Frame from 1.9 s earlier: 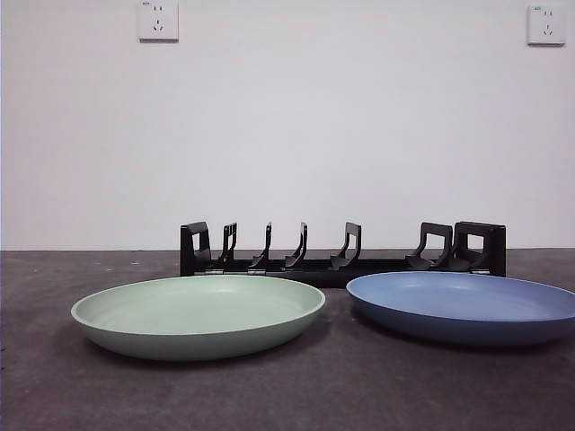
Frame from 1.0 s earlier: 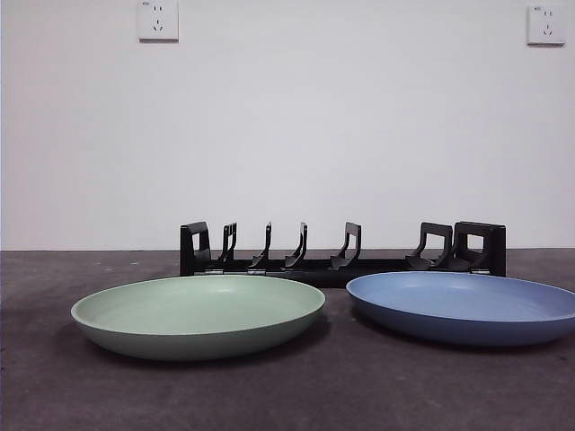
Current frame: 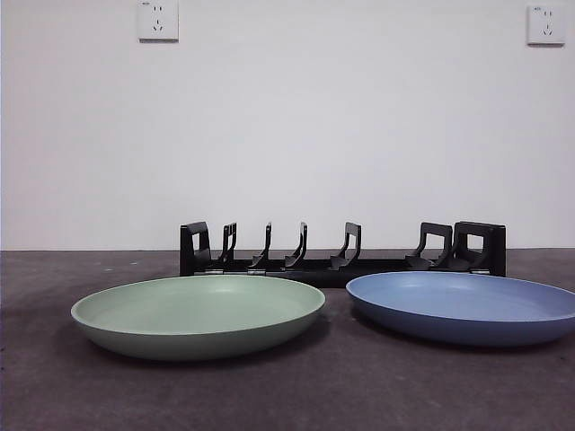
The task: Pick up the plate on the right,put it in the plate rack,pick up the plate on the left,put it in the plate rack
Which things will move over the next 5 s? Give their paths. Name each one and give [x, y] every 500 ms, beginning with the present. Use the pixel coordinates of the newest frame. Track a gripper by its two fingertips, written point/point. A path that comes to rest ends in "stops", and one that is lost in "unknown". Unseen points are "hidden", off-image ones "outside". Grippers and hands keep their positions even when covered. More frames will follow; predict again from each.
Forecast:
blue plate: [464, 308] [464, 308] [464, 308] [464, 308] [464, 308] [464, 308] [457, 307] [436, 153] [382, 60] [342, 34] [338, 33]
right gripper: outside outside [523, 199]/[573, 209] [511, 255]/[573, 269] [501, 277]/[573, 294] [523, 297]/[573, 308] [539, 301]/[553, 307] [526, 143]/[534, 149] [484, 71]/[491, 79] [449, 61]/[456, 70] [444, 61]/[450, 70]

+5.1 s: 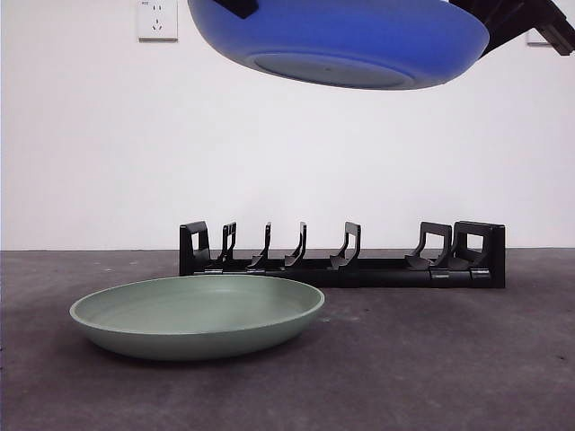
blue plate: [338, 33] [332, 32] [300, 35] [302, 33] [283, 39] [274, 106] [268, 156] [260, 192] [259, 204] stops
left gripper: [251, 13]/[253, 3] [257, 13]/[258, 6] [254, 17]/[254, 11] [272, 1]/[271, 0] outside [291, 56]/[289, 50] [285, 110]/[284, 104] [279, 154]/[278, 148] [284, 162]/[268, 167] [270, 78]/[252, 93] outside
right gripper: [444, 61]/[450, 70] [423, 37]/[440, 71] [405, 6]/[427, 71] outside outside outside outside outside outside outside [438, 0]/[492, 48]

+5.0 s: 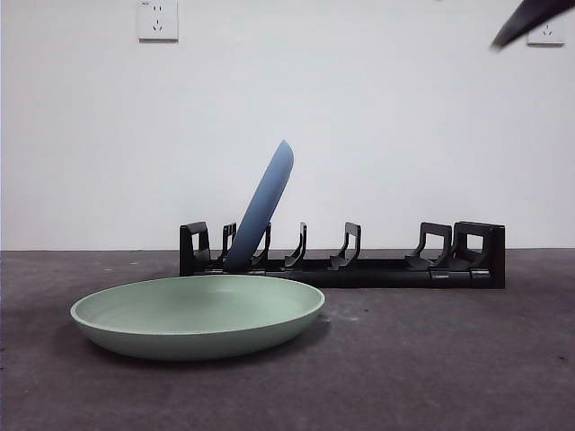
green plate: [198, 317] [198, 317] [198, 317] [195, 317] [183, 310] [211, 231] [270, 6] [305, 0] [300, 3] [290, 31] [360, 13]
right gripper: [438, 0]/[492, 48] [295, 222]/[353, 247] [290, 285]/[350, 300] [278, 302]/[327, 314] [293, 296]/[301, 297] [323, 217]/[331, 220] [384, 40]/[389, 49] [397, 16]/[403, 23] [408, 26]/[416, 37] [405, 6]/[429, 48] outside

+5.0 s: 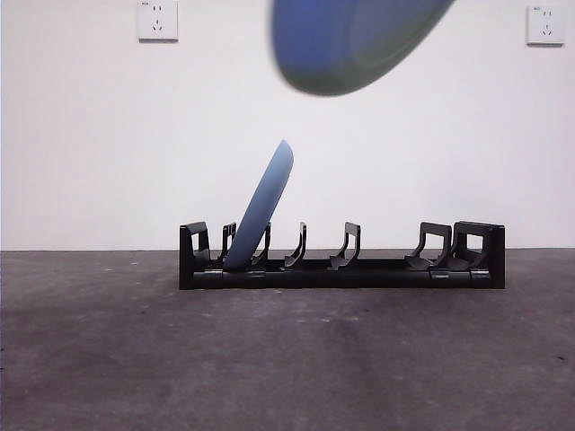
green plate: [363, 13] [366, 46] [342, 152] [337, 195] [337, 208] [346, 212] stops
left gripper: outside outside [367, 130]/[362, 127] [365, 171]/[360, 168] [366, 186]/[356, 185] [377, 190]/[352, 193] [374, 135]/[348, 141] outside outside outside outside

